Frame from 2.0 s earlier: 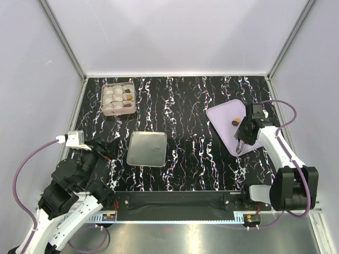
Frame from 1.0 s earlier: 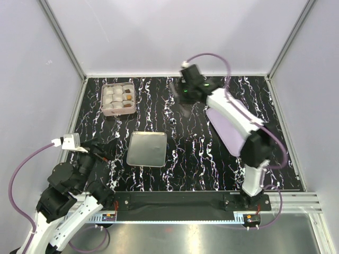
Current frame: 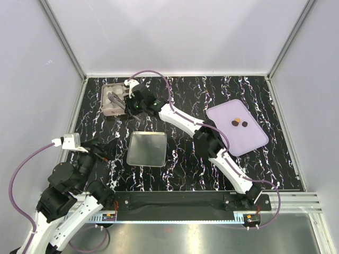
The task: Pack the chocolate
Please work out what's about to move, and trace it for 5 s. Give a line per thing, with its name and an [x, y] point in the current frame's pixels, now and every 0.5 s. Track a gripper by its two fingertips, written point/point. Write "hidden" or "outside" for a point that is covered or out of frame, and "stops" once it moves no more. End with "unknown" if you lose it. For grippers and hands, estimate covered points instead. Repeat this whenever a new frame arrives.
metal tongs: [124, 107] [125, 108] [126, 109] [127, 109] [143, 101] [187, 103] [227, 118] [240, 128] [236, 133] [235, 134] [233, 128]
dark square chocolate: [110, 96] [112, 99] [114, 103] [116, 106] stops
robot's right gripper: [126, 112]/[130, 110] [127, 114]/[132, 112] [128, 115]/[133, 112] [129, 115]/[134, 112] [127, 104]/[132, 101] [200, 98]/[206, 98] [231, 119]/[239, 121] [233, 130]/[242, 132] [231, 132]/[239, 134] [230, 132]/[237, 134] [231, 130]/[237, 132]

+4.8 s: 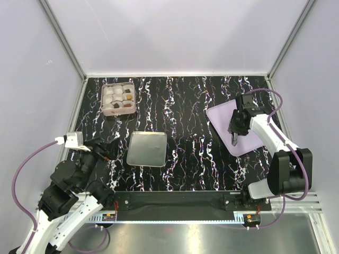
metal tongs: [235, 134] [231, 121] [174, 103] [131, 93] [125, 98] [127, 103] [127, 105] [127, 103] [129, 97] [190, 100] [240, 117]
dark brown chocolate: hidden [229, 110] [166, 90] [118, 79] [112, 84] [114, 91] hidden hidden [119, 99] stops
robot's right gripper: [231, 132]/[237, 134] [228, 122]/[233, 124] [166, 95]/[170, 95] [130, 97]/[134, 95] [126, 105]/[130, 103] [128, 108]/[132, 106] [128, 109]/[133, 106] [128, 109]/[133, 106] [128, 102]/[132, 99] [175, 96]/[181, 94] [240, 123]/[248, 126]

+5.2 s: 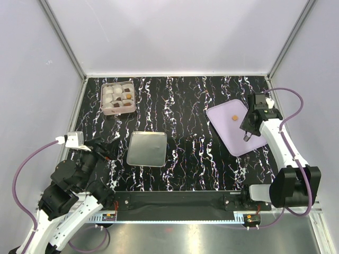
metal tongs: [251, 127] [247, 131] [245, 132] [244, 133] [244, 128] [239, 114] [261, 130] [264, 134] [263, 136] stops
robot's right gripper: [245, 129]/[253, 132] [241, 131]/[248, 134] [240, 132]/[247, 135] [239, 132]/[245, 135] [240, 129]/[245, 131] [232, 114]/[237, 116] [255, 132]/[262, 136] [257, 136]/[265, 141] [255, 137]/[262, 142] [254, 138]/[260, 143] [254, 139]/[259, 143]

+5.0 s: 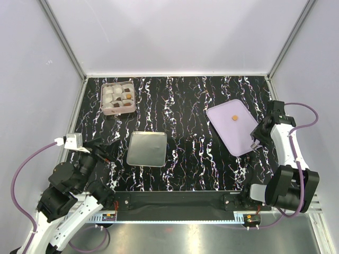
metal tongs: [261, 138] [262, 128] [224, 113] [159, 89] [131, 97] [127, 98] [127, 98] [128, 98] [130, 96] [142, 86] [205, 98]
dark round chocolate: hidden hidden hidden [149, 76] [119, 84] [114, 84] [114, 84] [116, 91] stops
robot's left gripper: [101, 138]/[119, 139] [101, 138]/[119, 139] [100, 138]/[118, 138] [80, 130]/[98, 129] [84, 136]/[103, 134] [83, 137]/[102, 135] [84, 137]/[103, 135] [84, 138]/[103, 135] [84, 138]/[103, 136] [87, 137]/[106, 135] [97, 138]/[116, 137]
robot's right gripper: [254, 139]/[260, 143] [255, 132]/[259, 136] [233, 122]/[237, 124] [158, 91]/[162, 91] [130, 100]/[134, 99] [125, 101]/[129, 99] [126, 100]/[130, 99] [127, 101]/[132, 99] [127, 101]/[132, 99] [139, 99]/[143, 97] [204, 90]/[212, 90]

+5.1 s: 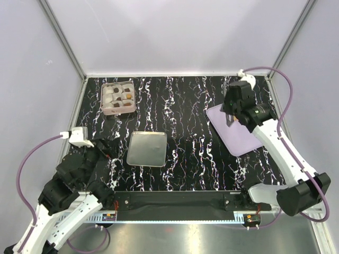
metal tongs: [227, 104] [241, 123] [236, 125] [233, 127] [232, 128] [232, 129] [232, 131] [232, 131] [231, 124] [208, 112] [156, 102]
caramel-colored chocolate: [235, 117] [235, 117] hidden hidden hidden hidden hidden hidden hidden hidden [148, 87]
robot's left gripper: [99, 139]/[118, 137] [100, 139]/[119, 138] [100, 139]/[119, 138] [100, 139]/[119, 138] [100, 139]/[119, 138] [100, 139]/[119, 138] [100, 139]/[119, 138] [100, 139]/[119, 138] [100, 139]/[119, 138] [96, 133]/[115, 131] [83, 127]/[103, 125]
robot's right gripper: [223, 105]/[231, 107] [236, 126]/[244, 129] [230, 126]/[238, 129] [229, 126]/[236, 129] [228, 125]/[235, 128] [228, 126]/[235, 128] [228, 131]/[235, 132] [229, 131]/[234, 132] [229, 126]/[234, 127] [214, 114]/[219, 115] [147, 104]/[151, 103]

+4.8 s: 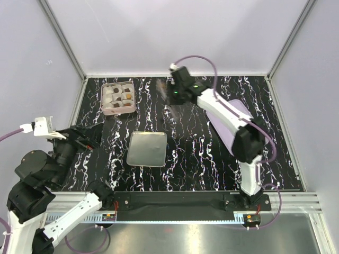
metal tongs: [167, 99] [132, 106] [122, 110] [121, 112] [122, 117] [121, 117] [121, 116] [123, 111] [126, 106] [176, 96] [186, 114]
caramel-colored chocolate: [161, 85] [121, 90] [108, 93] [108, 95] [110, 99] [108, 100] hidden hidden hidden hidden hidden
robot's left gripper: [82, 125]/[102, 122] [83, 131]/[103, 129] [79, 135]/[98, 133] [78, 137]/[97, 135] [78, 138]/[97, 136] [78, 139]/[97, 136] [77, 139]/[96, 137] [78, 139]/[97, 136] [79, 138]/[99, 135] [92, 136]/[111, 133] [100, 133]/[120, 130]
robot's right gripper: [167, 103]/[171, 103] [128, 111]/[132, 110] [120, 114]/[124, 113] [119, 116]/[123, 115] [121, 121]/[124, 120] [119, 122]/[123, 120] [118, 121]/[123, 119] [120, 122]/[124, 120] [122, 109]/[127, 107] [173, 99]/[180, 98] [187, 110]/[194, 110]

